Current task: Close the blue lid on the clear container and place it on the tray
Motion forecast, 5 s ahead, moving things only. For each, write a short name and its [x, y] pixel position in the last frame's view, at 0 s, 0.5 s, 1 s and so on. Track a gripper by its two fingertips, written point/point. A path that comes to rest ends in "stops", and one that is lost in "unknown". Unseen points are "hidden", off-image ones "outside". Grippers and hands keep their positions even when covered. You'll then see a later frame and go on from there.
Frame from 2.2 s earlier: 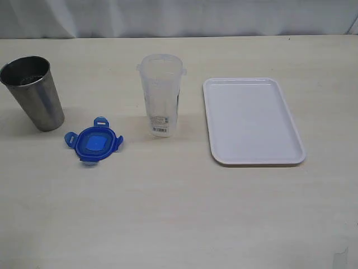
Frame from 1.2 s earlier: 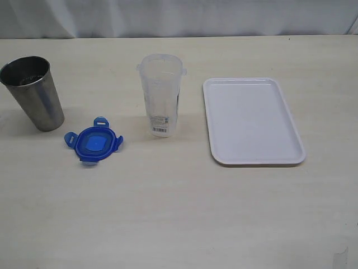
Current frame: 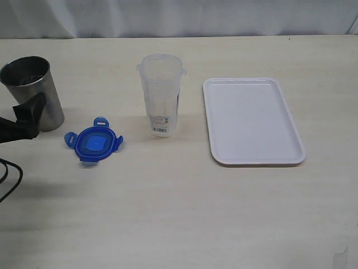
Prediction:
stainless steel cup: [34, 93] [34, 93] [34, 93] [34, 93] [34, 93] [34, 93] [36, 86] [55, 64] [96, 40] [120, 33] [124, 32]
robot's left gripper: outside/[45, 104] [17, 102]/[64, 108] [29, 100]/[73, 106] [25, 101]/[70, 105] [25, 94]/[70, 98] [25, 94]/[70, 98] [37, 94]/[70, 99] [49, 67]/[81, 74] [99, 38]/[129, 50] [125, 28]/[155, 43] [131, 28]/[158, 53]

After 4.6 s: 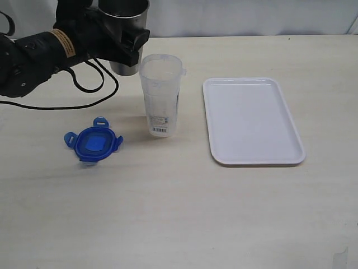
stainless steel cup: [124, 32] [124, 32] [125, 32] [125, 32] [126, 32] [127, 31] [127, 31] [128, 29] [129, 27] [114, 30] [90, 27]
robot's left gripper: [127, 29]/[156, 46] [131, 27]/[158, 54] [132, 24]/[156, 57] [134, 21]/[154, 59] [136, 20]/[152, 60] [137, 19]/[151, 61] [139, 18]/[149, 61] [141, 15]/[149, 58] [143, 12]/[149, 55] [118, 25]/[147, 48] [79, 34]/[109, 42]

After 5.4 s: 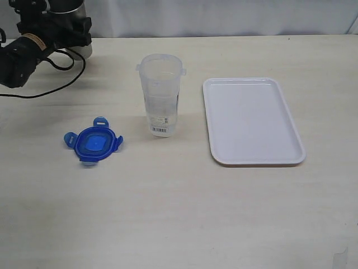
stainless steel cup: [70, 25] [76, 38] [75, 38] [74, 38] [71, 38] [68, 38] stops
robot's left gripper: [75, 28]/[103, 34] [81, 43]/[107, 47] [80, 45]/[106, 49] [75, 54]/[107, 58] [66, 59]/[100, 63] [57, 60]/[93, 64] outside/[11, 31] [14, 112]/[30, 110] [53, 153]/[73, 151] [64, 148]/[82, 149] [66, 143]/[83, 146]

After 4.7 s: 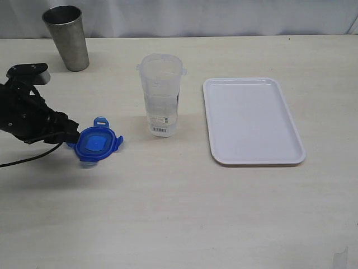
blue plastic lid: [95, 142] [95, 142] [97, 142] [99, 142] [99, 142] [99, 142] [101, 142] [101, 142] [98, 146] [77, 94] [67, 17]
robot's left gripper: [66, 144]/[84, 147] [63, 145]/[81, 148] [68, 153]/[86, 155] [73, 150]/[90, 152] [76, 143]/[94, 145] [78, 145]/[95, 146] [84, 145]/[100, 147] [81, 148]/[89, 150] [84, 149]/[85, 149] [72, 96]/[73, 96] [55, 16]/[56, 17]

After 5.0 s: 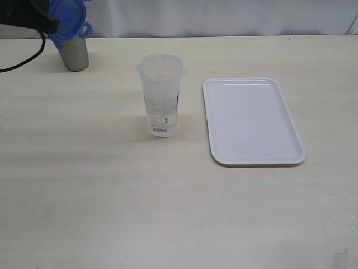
blue plastic lid: [67, 17] [132, 13] [157, 26] [159, 32] [157, 44] [156, 52] [158, 46] [161, 33] [167, 35] [166, 47] [164, 57]
robot's left gripper: [55, 16]/[56, 17] [123, 5]/[124, 7] [154, 17]/[154, 18] [157, 24]/[157, 25] [155, 40]/[155, 42] [151, 57]/[151, 59] [153, 54]/[153, 55] [158, 23]/[158, 25] [168, 26]/[168, 28] [165, 43]/[165, 45] [164, 63]/[163, 64]

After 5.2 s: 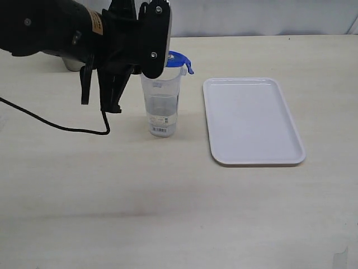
robot's left gripper: [161, 70]/[161, 72] [159, 78]/[158, 80] [159, 91]/[159, 93] [160, 86]/[160, 87] [158, 86]/[158, 88] [160, 76]/[157, 98] [158, 76]/[153, 114] [146, 58]/[149, 80] [160, 87]/[160, 87] outside outside

